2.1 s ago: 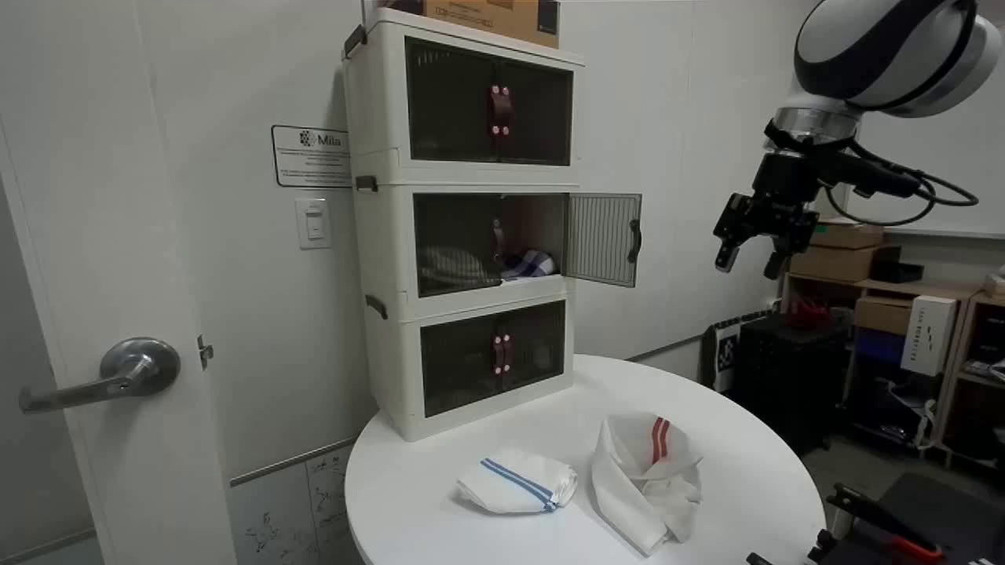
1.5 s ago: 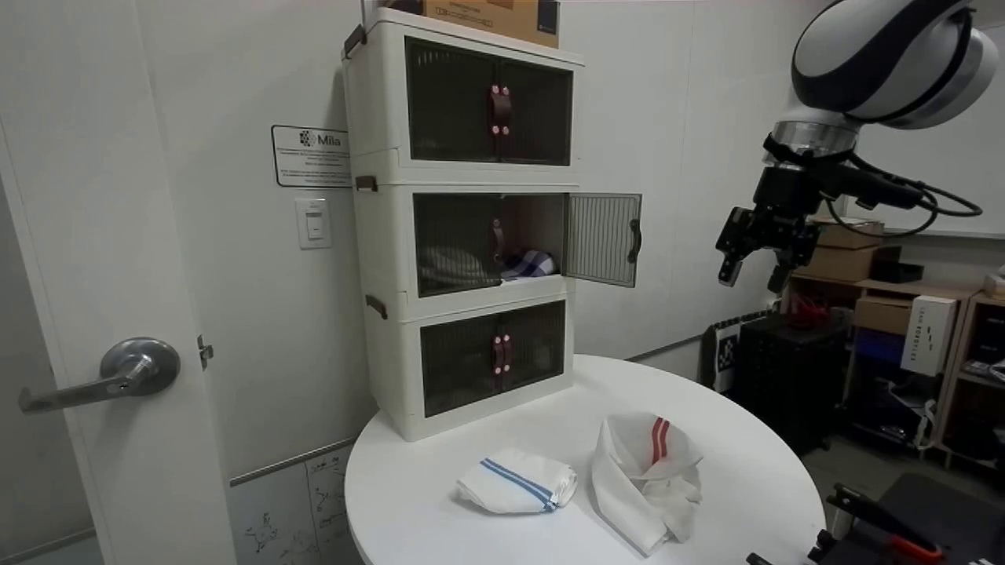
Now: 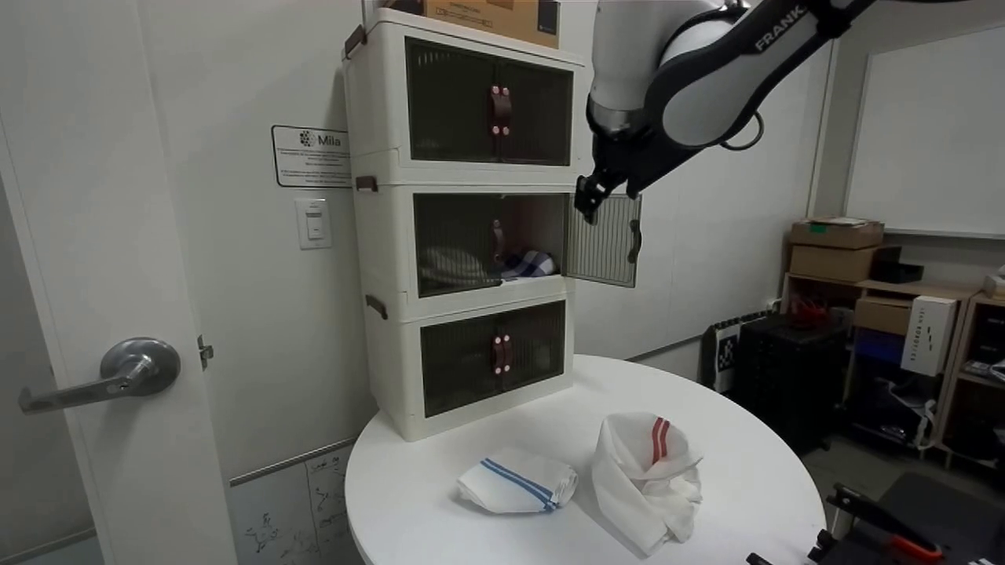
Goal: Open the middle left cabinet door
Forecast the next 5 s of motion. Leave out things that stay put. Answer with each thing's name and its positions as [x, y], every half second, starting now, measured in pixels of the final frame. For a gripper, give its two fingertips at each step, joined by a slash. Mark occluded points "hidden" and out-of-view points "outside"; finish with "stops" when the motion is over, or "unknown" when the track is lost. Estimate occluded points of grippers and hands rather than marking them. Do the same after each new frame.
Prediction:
gripper: [628, 196]/[591, 220] [576, 170]/[539, 198] [551, 214]/[516, 242] [550, 210]/[515, 239] [543, 221]/[509, 251] [537, 212]/[503, 242] [537, 213]/[504, 242] [542, 222]/[509, 248] [534, 222]/[500, 245] [530, 221]/[497, 243] [525, 224]/[492, 245]

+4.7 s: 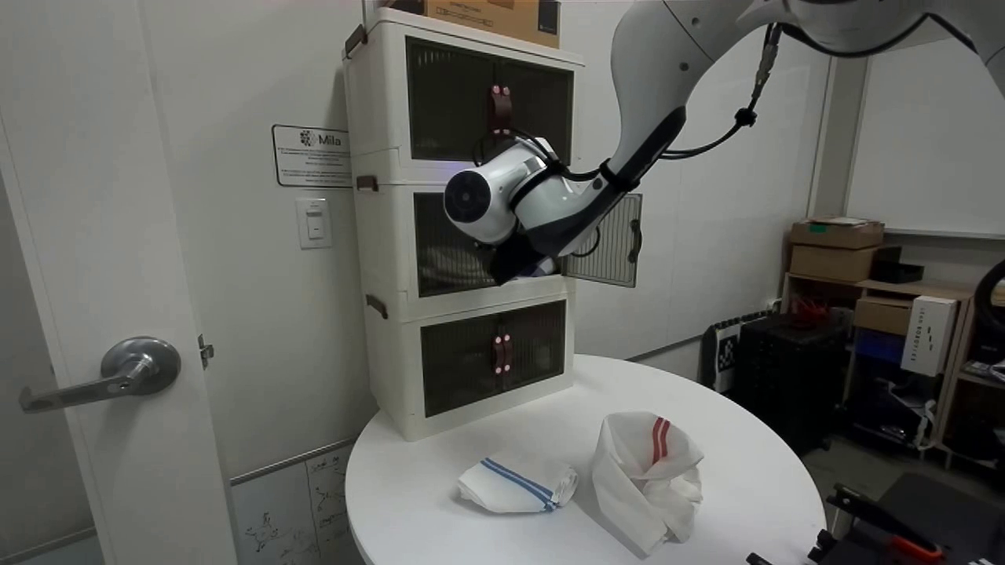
gripper: [528, 222]/[495, 244] [524, 225]/[491, 245] [517, 230]/[496, 242] [501, 240]/[498, 241] [501, 240]/[499, 241] [507, 242]/[505, 243] [510, 243]/[494, 253] [510, 245]/[476, 268] [510, 243]/[474, 266] [502, 198]/[462, 219] [501, 154]/[464, 177]

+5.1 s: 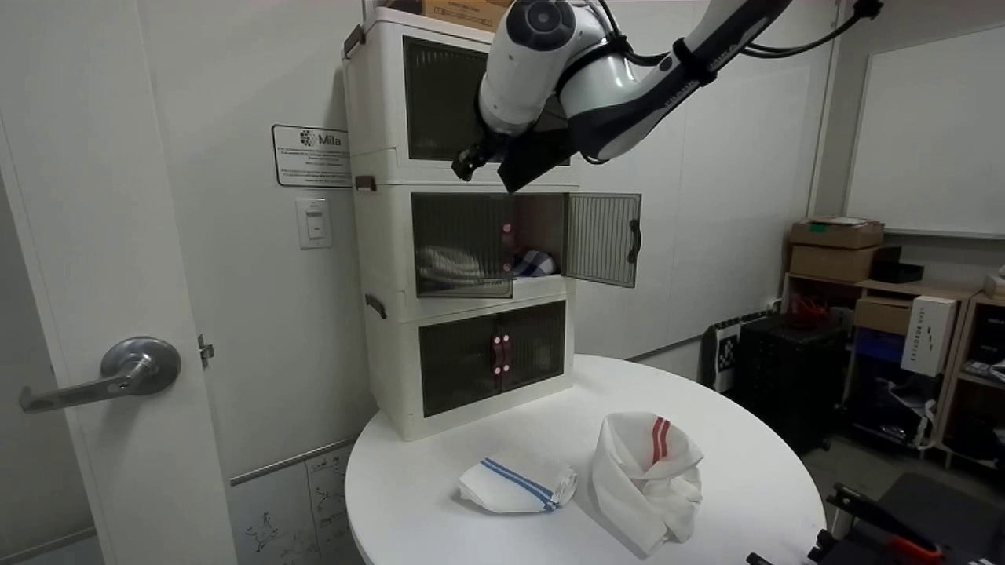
translucent ribbed cabinet door: [462, 245] [462, 245] [459, 247] [460, 246] [462, 245] [462, 245] [462, 245] [459, 245] [448, 248] [437, 251] [429, 253]
gripper: [501, 153]/[464, 176] [494, 196]/[464, 217] [480, 196]/[457, 219] [467, 144]/[444, 161] [469, 141]/[452, 162] [474, 146]/[463, 169] [464, 156]/[449, 172] [473, 181]/[459, 197] [472, 208]/[460, 225] [451, 201]/[435, 219] [436, 196]/[412, 213]

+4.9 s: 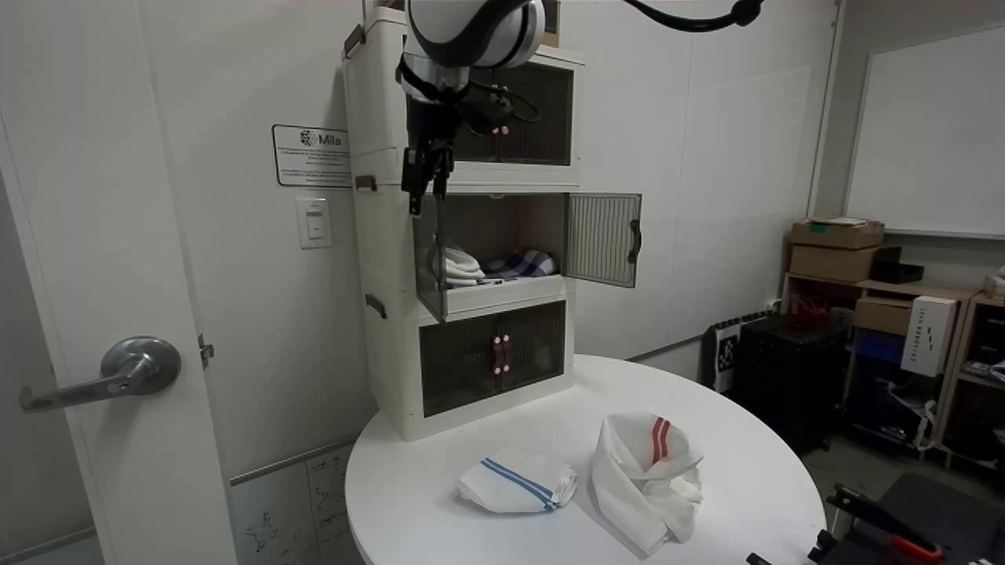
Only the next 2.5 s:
gripper: [439, 200]/[418, 217] [432, 163]/[403, 177] [454, 88]/[421, 96] [501, 111]/[472, 125] [550, 179]/[521, 195] [606, 206]/[573, 221]

